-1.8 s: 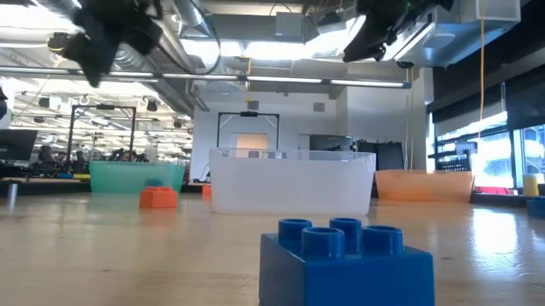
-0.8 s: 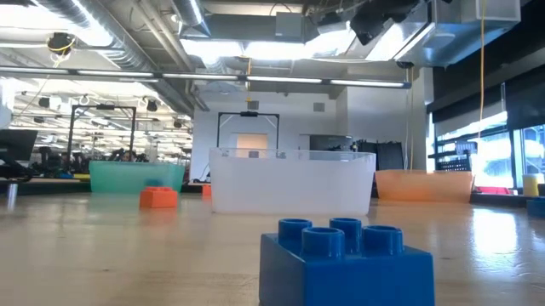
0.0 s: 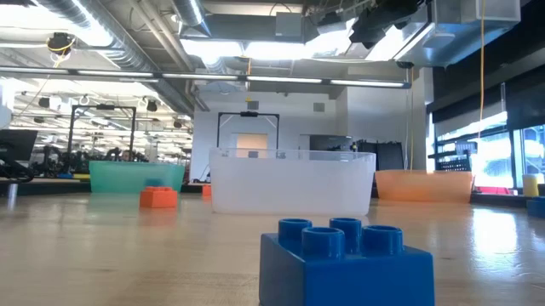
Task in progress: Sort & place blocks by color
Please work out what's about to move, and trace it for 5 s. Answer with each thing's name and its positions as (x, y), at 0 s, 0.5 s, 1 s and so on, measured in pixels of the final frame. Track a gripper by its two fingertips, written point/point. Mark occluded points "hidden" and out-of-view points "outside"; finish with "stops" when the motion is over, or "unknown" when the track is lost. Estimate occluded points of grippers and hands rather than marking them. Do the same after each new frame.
robot's left gripper: outside outside outside outside outside outside outside outside outside outside (104, 99)/(120, 96)

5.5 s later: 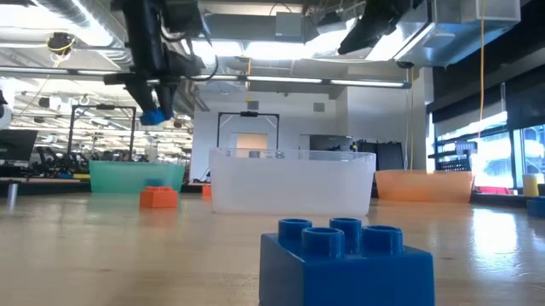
blue block: (154, 116) (149, 143) (144, 169) (139, 186) stops
robot's left gripper: (156, 120)/(167, 119) (140, 132)/(150, 133) (141, 158)/(151, 160) (139, 166)/(153, 169) (160, 136)/(172, 137) (190, 102)/(193, 93) (164, 87)/(163, 74) (154, 112)/(139, 108) (171, 159)/(147, 163) (175, 170)/(151, 171) (164, 189)/(138, 193)

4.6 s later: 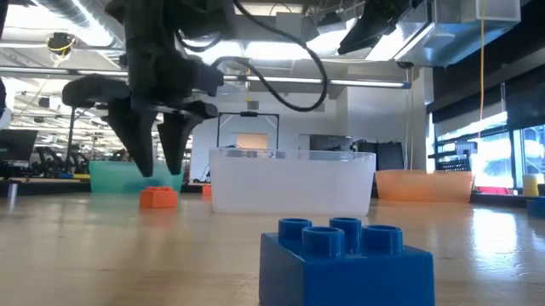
orange block: (158, 198) (165, 198) (158, 198) (139, 197) (139, 197) (139, 197) (139, 197) (139, 197) (138, 197) (138, 197) (169, 141)
robot's left gripper: (174, 173)/(149, 175) (167, 189)/(141, 193) (145, 191)/(120, 194) (152, 177)/(131, 179) (158, 169)/(138, 171) (153, 180)/(134, 181) (157, 182)/(138, 183) (149, 200)/(131, 203) (149, 203)/(135, 206) (140, 206)/(131, 208) (170, 159)/(167, 156)
robot's right gripper: (340, 48)/(338, 53) (340, 48)/(338, 53) (340, 48)/(338, 53) (340, 48)/(338, 53) (340, 48)/(338, 53) (340, 48)/(338, 53) (340, 48)/(338, 53) (340, 48)/(338, 53) (345, 52)/(342, 58) (361, 51)/(354, 60) (387, 59)/(377, 70)

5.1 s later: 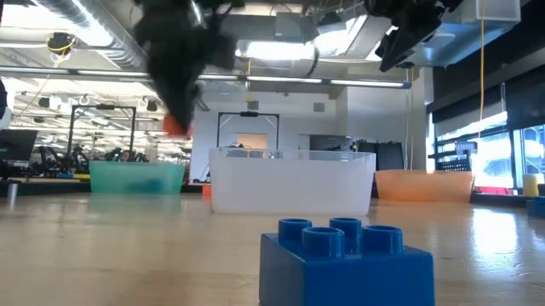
orange block: (177, 127) (253, 82) (252, 145) (252, 145) (263, 193) (253, 198) stops
robot's left gripper: (186, 138)/(183, 133) (261, 86)/(264, 76) (261, 151)/(265, 146) (261, 151)/(264, 146) (264, 150)/(269, 144) (263, 146)/(269, 139) (251, 99)/(258, 92) (228, 96)/(233, 94) (222, 102)/(227, 100) stops
robot's right gripper: (391, 59)/(381, 71) (394, 60)/(385, 73) (395, 60)/(386, 73) (395, 60)/(386, 73) (395, 60)/(386, 73) (381, 72)/(379, 81) (338, 112)/(347, 120) (337, 169)/(349, 171) (342, 184)/(354, 183) (341, 187)/(353, 187) (345, 202)/(356, 201)

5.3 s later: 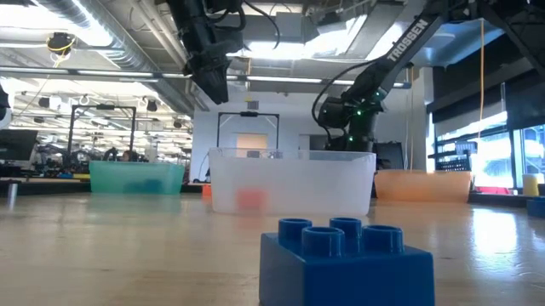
long orange block: hidden (326, 138) (328, 132) (327, 141) (323, 162) (319, 184) (317, 196) (317, 200) stops
robot's left gripper: (220, 103)/(226, 101) (216, 105)/(221, 104) (201, 110)/(206, 110) (198, 112)/(203, 111) (198, 112)/(203, 111) (198, 112)/(203, 112) (196, 113)/(202, 112) (200, 128)/(209, 126) (205, 166)/(207, 166) (210, 175)/(208, 176) (210, 174)/(209, 174)
robot's right gripper: (344, 198)/(352, 198) (333, 162)/(337, 163) (335, 118)/(328, 126) (336, 137)/(322, 145) (324, 139)/(309, 147) (321, 138)/(304, 148) (320, 135)/(303, 144) (295, 97)/(286, 106) (287, 75)/(283, 83) (290, 78)/(287, 87) (290, 81)/(288, 89)

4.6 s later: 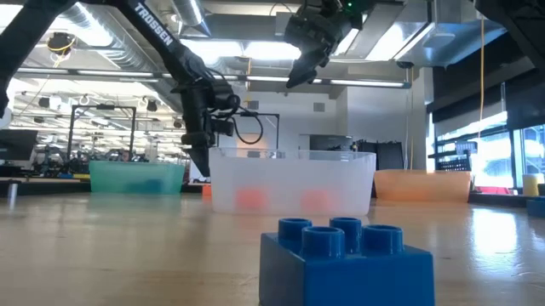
orange block: (212, 191) (212, 191) (215, 191) (218, 191) hidden hidden (230, 110) (255, 116) (264, 165) (274, 194) (274, 197)
robot's left gripper: (208, 175)/(206, 176) (211, 174)/(209, 174) (212, 186)/(210, 187) (214, 189)/(213, 191) (213, 197)/(212, 198) (207, 167)/(206, 167) (229, 117)/(227, 111) (258, 121)/(257, 111) (255, 169)/(257, 163) (257, 170)/(258, 163) (260, 114)/(261, 108)
robot's right gripper: (290, 78)/(287, 87) (290, 81)/(287, 89) (289, 81)/(287, 88) (289, 81)/(287, 88) (289, 81)/(287, 88) (300, 80)/(296, 88) (331, 57)/(324, 67) (347, 38)/(335, 51) (356, 17)/(343, 31) (368, 3)/(354, 17) outside

